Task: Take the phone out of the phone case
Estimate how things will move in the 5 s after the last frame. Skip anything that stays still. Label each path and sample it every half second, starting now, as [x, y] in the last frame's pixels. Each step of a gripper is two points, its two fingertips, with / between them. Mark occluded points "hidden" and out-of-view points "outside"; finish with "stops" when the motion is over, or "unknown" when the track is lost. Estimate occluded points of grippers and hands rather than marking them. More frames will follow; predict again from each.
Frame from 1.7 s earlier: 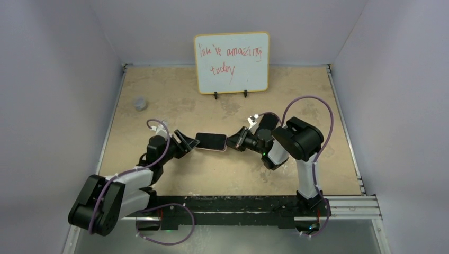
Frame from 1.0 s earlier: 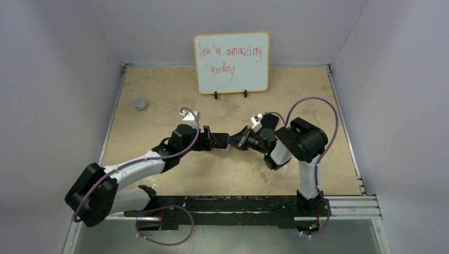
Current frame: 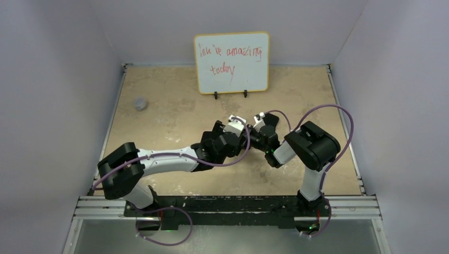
robot's left gripper: [222, 131]/[238, 139] [217, 134]/[233, 142] [217, 135]/[232, 143] [218, 134]/[229, 140] [219, 135]/[230, 141] [224, 137]/[228, 139] [220, 133]/[225, 137] [217, 130]/[223, 134] [219, 131]/[230, 138] stops

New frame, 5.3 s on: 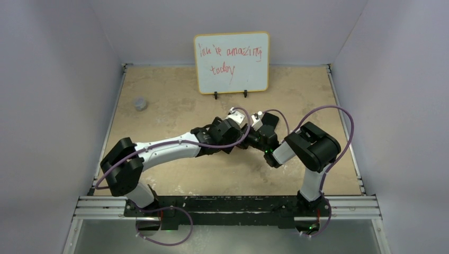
robot's left gripper: [216, 134]/[228, 143] [214, 137]/[227, 145] [213, 133]/[226, 140] [218, 133]/[231, 140] [217, 135]/[230, 142] [215, 131]/[226, 136] [214, 131]/[226, 136] [216, 134]/[229, 139] [216, 135]/[227, 139] [217, 133]/[225, 138] [216, 132]/[218, 132]

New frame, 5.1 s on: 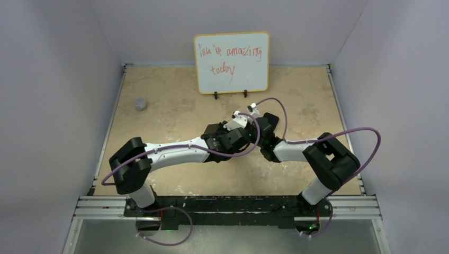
black smartphone: [219, 133] [218, 132] [217, 131] [214, 129] [201, 121] [192, 116] [192, 116] [192, 117] [191, 119] [187, 120] [176, 120]
robot's left gripper: [216, 132]/[217, 132] [214, 131]/[217, 133] [214, 131]/[215, 132] [209, 126]/[211, 127] [203, 118]/[205, 119] [176, 114]/[178, 115] [171, 116]/[172, 117] [174, 114]/[176, 116] [173, 117]/[179, 123] [173, 119]/[182, 127] [173, 116]/[183, 123]
robot's right gripper: [222, 133]/[222, 133] [222, 133]/[222, 133] [222, 134]/[222, 134] [226, 137]/[226, 137] [228, 138]/[229, 138] [227, 133]/[233, 135] [231, 130]/[239, 130] [233, 132]/[242, 132] [235, 134]/[245, 134] stops

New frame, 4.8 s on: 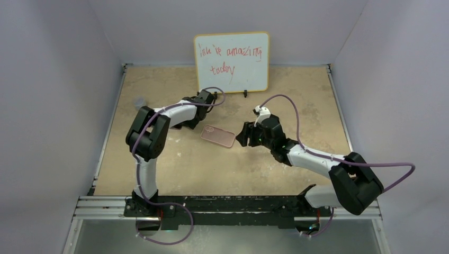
black smartphone: [184, 121] [169, 120] [165, 119] stops
pink phone case: [218, 136] [218, 136] [218, 136] [218, 136] [218, 136] [220, 134] [230, 126] [240, 117] stops
robot's left gripper: [173, 117]/[183, 124] [169, 113]/[181, 118] [170, 103]/[183, 107] [151, 100]/[171, 102] [154, 114]/[175, 117] [156, 114]/[178, 117] [156, 114]/[177, 117] [156, 114]/[177, 117] [158, 116]/[180, 121] [163, 118]/[186, 125] [161, 118]/[184, 124]
robot's right gripper: [237, 137]/[247, 135] [237, 136]/[247, 134] [242, 134]/[256, 132] [242, 128]/[257, 123] [227, 127]/[240, 120] [219, 132]/[223, 129] [232, 122]/[232, 122] [244, 114]/[248, 114] [250, 115]/[269, 117] [258, 120]/[276, 124] [260, 122]/[277, 128]

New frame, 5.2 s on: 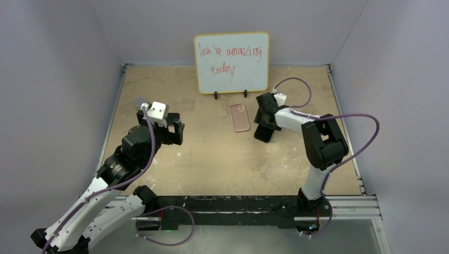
black smartphone in dark case: [267, 128] [267, 133] [253, 135] [243, 137] [240, 140] [236, 141] [230, 134] [225, 127] [223, 124] [223, 125] [222, 121]
robot's left gripper: [161, 118]/[184, 123] [177, 120]/[197, 125] [203, 130]/[219, 133] [211, 130]/[225, 131] [216, 130]/[228, 129] [224, 130]/[232, 130] [231, 131]/[232, 130] [214, 118]/[215, 118] [214, 115]/[215, 114] [214, 114]/[216, 113] [220, 120]/[223, 119]
robot's right gripper: [261, 122]/[275, 126] [261, 128]/[276, 130] [246, 130]/[260, 129] [235, 134]/[248, 131] [231, 139]/[243, 134] [228, 141]/[240, 135] [228, 140]/[239, 134] [234, 132]/[242, 129] [230, 134]/[232, 131] [230, 132]/[230, 131] [229, 128]/[229, 128]

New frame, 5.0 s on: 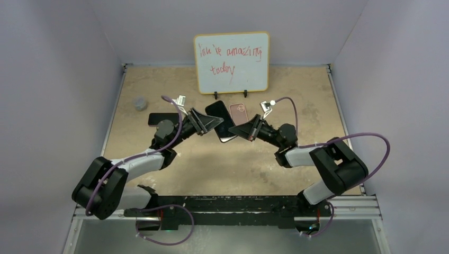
black smartphone in dark case: [222, 121] [220, 120] [217, 118] [212, 113] [210, 112] [211, 113] [214, 115] [213, 117] [207, 115] [208, 116] [210, 119]
robot's left gripper: [221, 120]/[223, 119] [224, 121]/[225, 121] [220, 118]/[220, 117] [214, 113]/[215, 112] [214, 112]/[214, 111] [213, 113]/[213, 112] [216, 114]/[216, 113] [218, 118]/[218, 117] [208, 115]/[209, 114] [212, 117]/[212, 117] [213, 120]/[213, 120]
robot's right gripper: [229, 128]/[229, 128] [229, 128]/[229, 128] [229, 128]/[229, 128] [220, 134]/[221, 131] [213, 135]/[213, 132] [212, 133]/[213, 132] [214, 136]/[215, 134] [220, 134]/[220, 134] [230, 138]/[234, 133] [224, 140]/[226, 132] [223, 144]/[223, 135]

